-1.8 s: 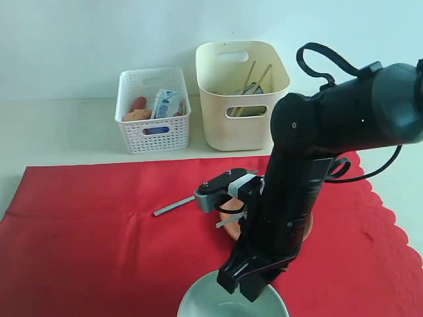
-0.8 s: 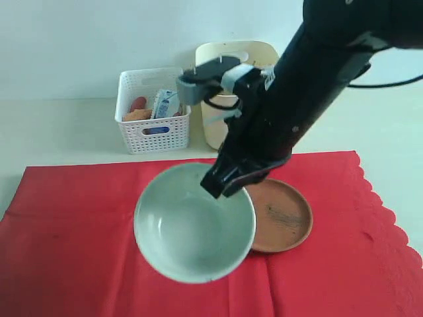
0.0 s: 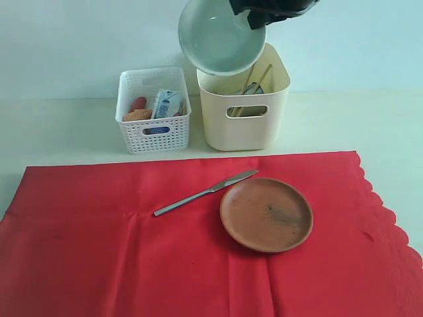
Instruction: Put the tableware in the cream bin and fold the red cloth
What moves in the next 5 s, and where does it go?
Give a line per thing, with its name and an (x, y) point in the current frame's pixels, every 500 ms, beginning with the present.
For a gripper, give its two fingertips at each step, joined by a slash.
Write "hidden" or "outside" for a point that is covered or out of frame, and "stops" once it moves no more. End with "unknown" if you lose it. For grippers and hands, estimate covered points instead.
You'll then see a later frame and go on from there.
pale green bowl: (222, 33) (239, 60) (244, 86) (249, 107) stops
robot's right gripper: (251, 25)/(254, 24) (261, 58)/(263, 57) (263, 83)/(269, 83) (263, 52)/(284, 52) (279, 17)/(304, 16) (222, 104)/(235, 95) (191, 201)/(189, 177) (200, 210)/(197, 189) (202, 212)/(199, 191) (204, 212)/(202, 196) (204, 209)/(203, 204)

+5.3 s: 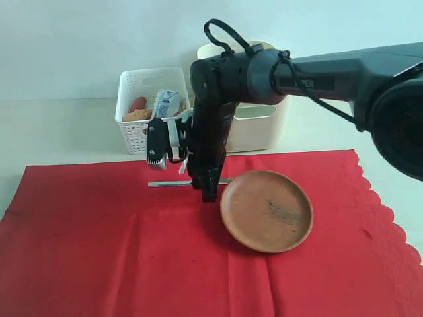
silver table knife: (204, 182) (181, 113) (171, 56) (212, 45) (242, 43) (232, 82) (227, 94) stops
robot's right gripper: (197, 188)/(197, 183) (170, 139)/(171, 133) (163, 34)/(167, 29) outside (236, 34)/(240, 33) (230, 58)/(242, 57) (240, 23)/(254, 24) (262, 36)/(278, 37) (266, 61)/(281, 64) (294, 128)/(309, 127) (295, 185)/(310, 184)

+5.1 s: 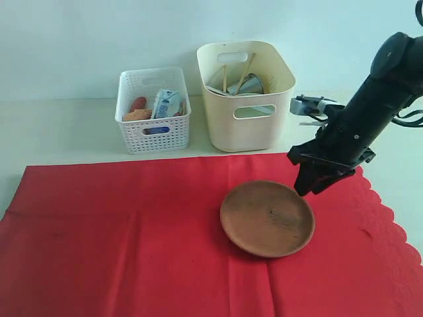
brown wooden plate: (267, 219) (267, 219) (265, 219) (260, 156) (254, 37) (251, 75) (243, 98) stops
robot's right gripper: (294, 193)/(309, 192) (289, 204)/(303, 204) (283, 210)/(297, 211) (288, 186)/(293, 186) outside (270, 66)/(275, 67) (269, 38)/(287, 43) outside outside outside outside

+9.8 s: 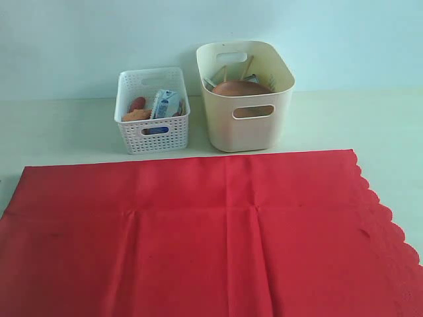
red scalloped cloth: (208, 239) (208, 239) (208, 239) (208, 239) (208, 239) (202, 238) (192, 235) (185, 232) (187, 231) (198, 230) (226, 233)
robot's left gripper: outside outside outside/(4, 209) outside outside/(6, 237) (18, 256)/(20, 253) outside/(1, 206) (24, 181)/(26, 180) (56, 166)/(58, 166) (105, 137)/(107, 136) (175, 162)/(178, 162)
robot's right gripper: outside outside outside outside outside outside outside outside (357, 186)/(357, 186) (347, 215)/(347, 215) (341, 235)/(341, 235)

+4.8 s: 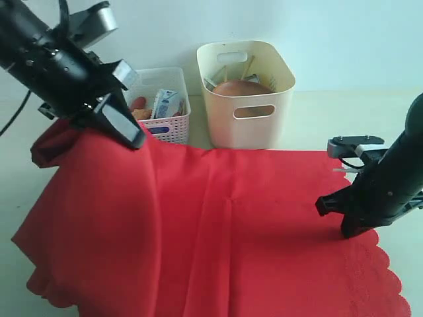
red scalloped cloth: (204, 230) (260, 238) (274, 238) (274, 236) (274, 236) (274, 236) (274, 236) (275, 237) (279, 236) (295, 232) (301, 229)
robot's left gripper: (142, 147)/(144, 146) (245, 168)/(248, 167) (310, 196)/(329, 194) (286, 169)/(332, 186) (211, 109)/(247, 125) (124, 113)/(158, 117) (82, 104)/(118, 104) (79, 104)/(115, 103) (86, 112)/(120, 112) (124, 115)/(147, 125) (225, 169)/(226, 170)
robot's right gripper: (342, 233)/(342, 233) (340, 234)/(340, 234) (340, 234)/(340, 234) (375, 201)/(375, 201) (337, 150)/(351, 148) (252, 183)/(283, 161) (209, 206)/(241, 183) (227, 207)/(252, 193) (279, 177)/(280, 176) (309, 145)/(310, 144) (297, 134)/(321, 118)

